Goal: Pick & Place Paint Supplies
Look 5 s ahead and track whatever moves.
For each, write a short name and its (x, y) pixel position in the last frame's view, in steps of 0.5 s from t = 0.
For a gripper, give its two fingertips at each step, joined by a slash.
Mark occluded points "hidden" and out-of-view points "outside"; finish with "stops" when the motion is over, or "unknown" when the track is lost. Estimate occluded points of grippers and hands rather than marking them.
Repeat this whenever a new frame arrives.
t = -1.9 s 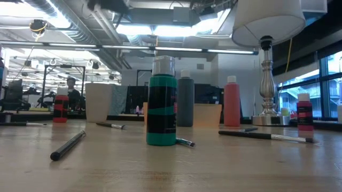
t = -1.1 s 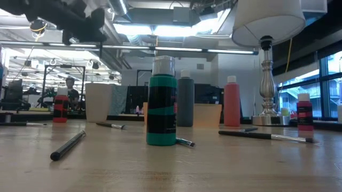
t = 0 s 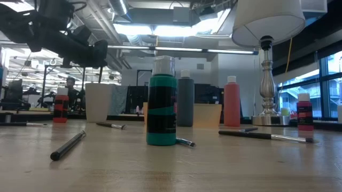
robot's left gripper: (106, 65)/(107, 65) (107, 69)/(108, 69) (106, 71)/(108, 70) (105, 76)/(109, 75) (108, 69)/(114, 67) (113, 47)/(118, 46) (117, 29)/(121, 28) (93, 22)/(95, 15) (75, 33)/(76, 23) (73, 48)/(72, 40) (38, 53)/(42, 51)

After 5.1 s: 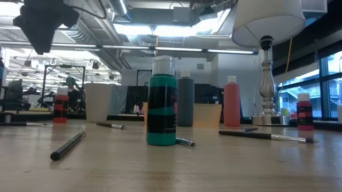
robot's left gripper: (41, 55)/(47, 53) (51, 63)/(58, 63) (51, 64)/(58, 63) (54, 73)/(62, 72) (48, 82)/(57, 82) (27, 73)/(37, 72) (18, 63)/(29, 59) (15, 59)/(26, 54) (14, 58)/(24, 53) (13, 57)/(20, 51) (20, 59)/(25, 54)
robot's right gripper: outside outside outside outside outside outside (215, 31)/(224, 35) (222, 52)/(236, 53) (230, 65)/(244, 64) (224, 74)/(239, 74) (222, 76)/(238, 76)

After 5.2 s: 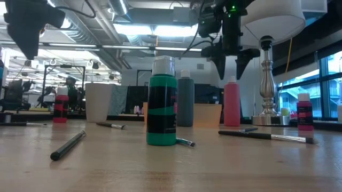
tall pink paint bottle: (232, 101) (232, 101) (232, 101) (232, 101) (232, 101) (231, 101) (231, 97) (231, 90) (231, 82) (212, 67) (191, 63)
robot's right gripper: (222, 80)/(237, 80) (221, 84)/(236, 84) (223, 85)/(239, 84) (223, 85)/(237, 84) (224, 84)/(234, 84) (224, 84)/(231, 84) (226, 84)/(232, 84) (226, 84)/(232, 84) (226, 72)/(232, 72) (218, 48)/(224, 49) (190, 42)/(195, 45)

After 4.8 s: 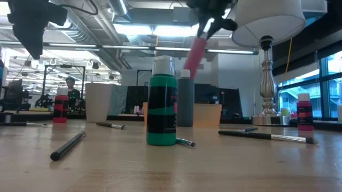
tall pink paint bottle: (196, 56) (185, 72) (193, 87) (199, 96) (203, 100) (204, 101) (206, 102) stops
robot's right gripper: (198, 38)/(203, 41) (187, 55)/(193, 57) (192, 71)/(198, 72) (198, 80)/(203, 80) (202, 84)/(208, 84) (203, 84)/(208, 84) (203, 84)/(208, 85) (202, 88)/(207, 89) (199, 89)/(208, 89) (198, 88)/(209, 88) (196, 84)/(208, 84)

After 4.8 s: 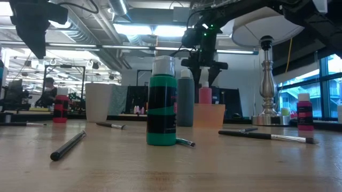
robot's left gripper: (41, 59)/(43, 56) (41, 59)/(43, 56) (40, 59)/(44, 56) (44, 58)/(50, 52) (46, 58)/(50, 51) (52, 57)/(53, 51) (65, 53)/(58, 46) (51, 50)/(41, 36) (57, 48)/(44, 35) (58, 47)/(48, 34) (57, 48)/(52, 34)
robot's right gripper: (196, 86)/(208, 87) (196, 71)/(207, 71) (167, 33)/(176, 39) (153, 4)/(163, 18) outside/(208, 12) (222, 4)/(247, 14) (280, 4)/(301, 15) (315, 33)/(318, 41) (278, 58)/(284, 62) (279, 61)/(277, 64) (294, 62)/(287, 64)

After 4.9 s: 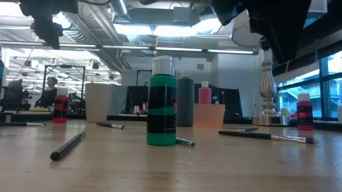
robot's left gripper: (57, 48)/(52, 34) (59, 50)/(56, 37) (66, 48)/(65, 35) (66, 48)/(65, 35) (66, 48)/(64, 35) (65, 48)/(64, 34) (62, 46)/(59, 31) (60, 50)/(55, 36) (60, 53)/(53, 40) (62, 52)/(55, 40) (62, 52)/(54, 40)
robot's right gripper: (288, 61)/(281, 63) (300, 66)/(291, 66) (312, 77)/(302, 78) (311, 83)/(301, 88) (310, 96)/(302, 99) (316, 119)/(308, 120) (316, 135)/(308, 133) (316, 143)/(308, 141) (311, 150)/(306, 146) (304, 147)/(303, 146) (301, 146)/(301, 146)

